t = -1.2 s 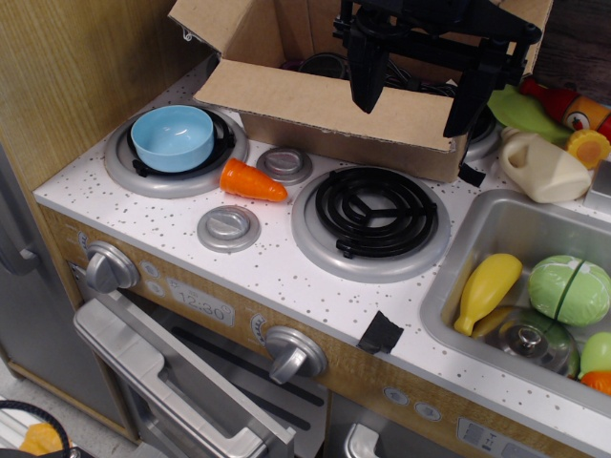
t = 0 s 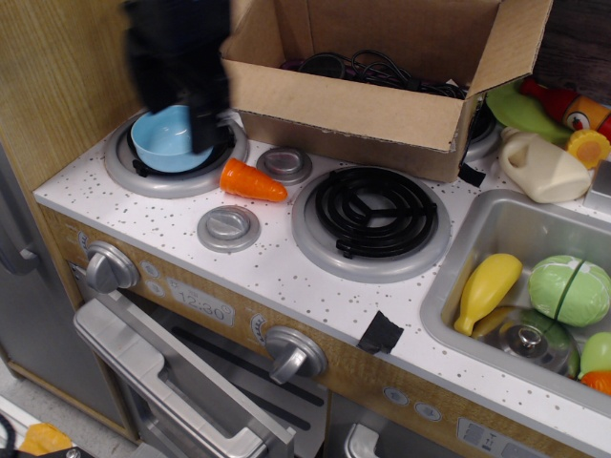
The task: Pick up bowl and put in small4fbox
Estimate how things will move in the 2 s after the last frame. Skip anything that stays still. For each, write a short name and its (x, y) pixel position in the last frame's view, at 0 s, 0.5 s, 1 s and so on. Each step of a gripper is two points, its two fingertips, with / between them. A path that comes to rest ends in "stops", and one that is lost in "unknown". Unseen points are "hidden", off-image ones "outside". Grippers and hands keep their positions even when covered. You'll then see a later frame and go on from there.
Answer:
light blue bowl: (173, 138) (173, 138) (173, 138) (156, 134) (139, 130)
black robot gripper: (155, 113)/(201, 153) (143, 127)/(168, 160) (160, 154)/(172, 171) (159, 154)/(171, 166) (158, 155)/(169, 162)

